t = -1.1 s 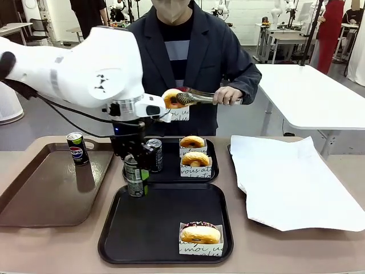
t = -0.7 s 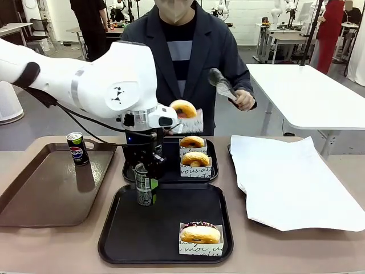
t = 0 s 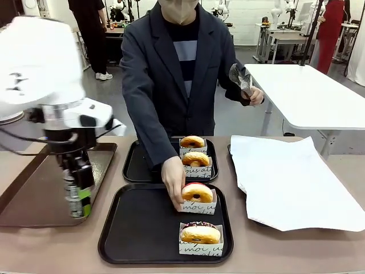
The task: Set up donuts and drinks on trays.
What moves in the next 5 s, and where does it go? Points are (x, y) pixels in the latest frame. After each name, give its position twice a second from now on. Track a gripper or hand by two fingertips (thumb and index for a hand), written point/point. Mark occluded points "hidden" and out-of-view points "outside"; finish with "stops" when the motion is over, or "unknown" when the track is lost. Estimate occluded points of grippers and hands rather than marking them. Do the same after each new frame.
black and green Pepsi can: (76, 195) (74, 192) (107, 184) (134, 189) (141, 191) stops
metal serving tongs: (244, 83) (238, 84) (224, 89) (214, 87) (215, 88) (220, 90) (225, 93) (225, 94) stops
hand on the left: (184, 184)/(181, 205) (179, 175)/(175, 194) outside outside outside outside outside outside outside outside outside
hand on the right: (243, 92)/(249, 99) (237, 95)/(243, 102) (221, 100)/(225, 108) (211, 98)/(216, 106) (212, 99)/(217, 106) (216, 101)/(221, 109) (221, 103)/(226, 111) stops
robot's left gripper: (87, 196)/(78, 184) (76, 196)/(66, 185) (111, 187)/(100, 177) (147, 189)/(134, 182) (150, 196)/(136, 187) (153, 195)/(135, 183) (156, 180)/(133, 169) (146, 174)/(121, 164) (146, 175)/(121, 164) (131, 159)/(104, 152) (66, 147)/(35, 150)

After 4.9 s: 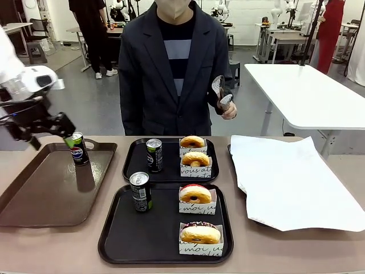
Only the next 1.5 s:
robot's left gripper: (72, 146)/(41, 148) (67, 146)/(37, 149) (27, 120)/(20, 142) (7, 132)/(12, 158)

